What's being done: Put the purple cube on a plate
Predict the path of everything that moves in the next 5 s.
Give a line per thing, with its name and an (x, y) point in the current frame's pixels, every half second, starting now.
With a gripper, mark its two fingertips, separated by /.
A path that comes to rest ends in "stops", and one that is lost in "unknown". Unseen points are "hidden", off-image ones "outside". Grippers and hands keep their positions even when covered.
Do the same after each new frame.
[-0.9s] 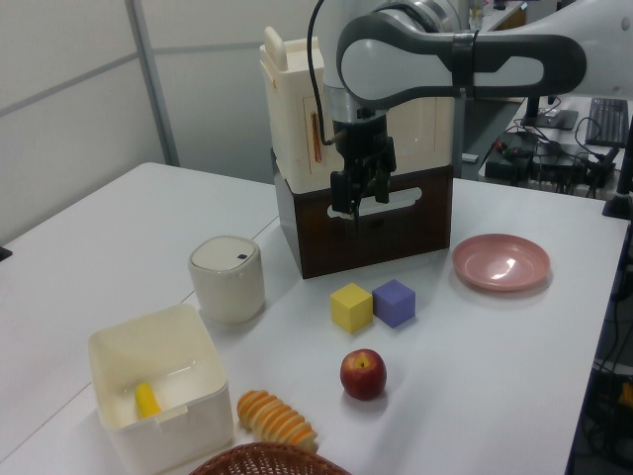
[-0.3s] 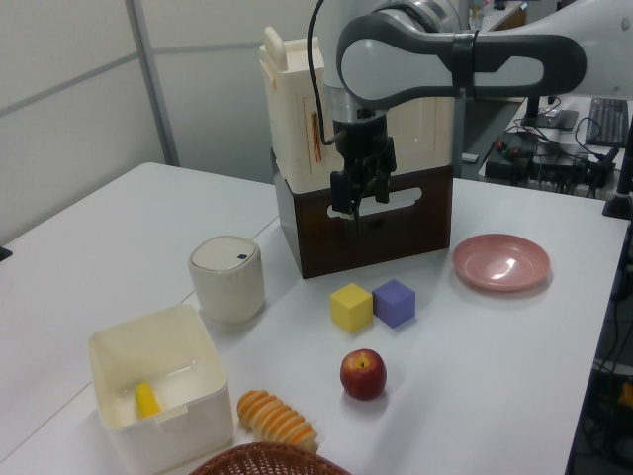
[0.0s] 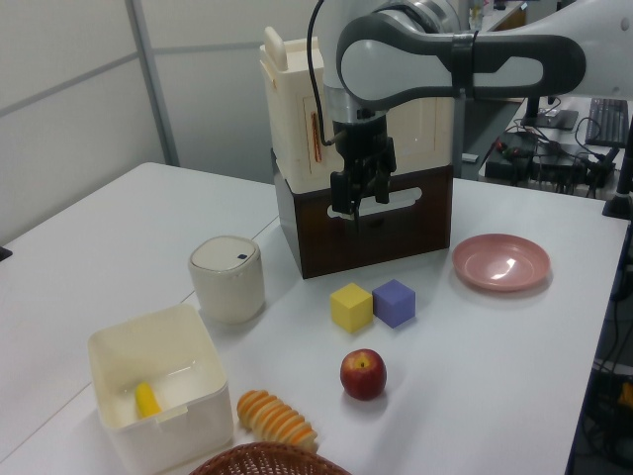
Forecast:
purple cube: (394, 303) (394, 303) (394, 303) (394, 303) (394, 303) (394, 303) (397, 300) (414, 285) (470, 250) (504, 255) (510, 256)
gripper: (381, 203)/(354, 230) (396, 197)/(368, 222) (427, 182)/(396, 203) (429, 218)/(398, 238) (421, 261)/(392, 282) (417, 283)/(389, 304) (413, 297)/(392, 313) (429, 279)/(414, 293) (484, 243)/(473, 256) (512, 232)/(500, 248) (494, 220)/(478, 240)

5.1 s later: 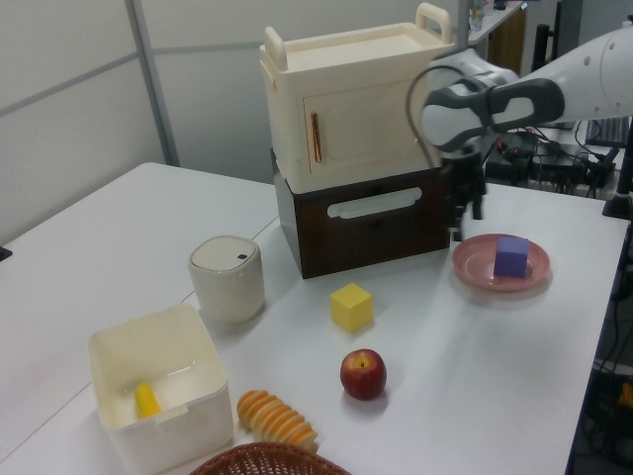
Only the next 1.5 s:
gripper: (477, 220)/(460, 241) (405, 235)/(382, 260) (373, 221)/(347, 252) (380, 217)/(352, 246)

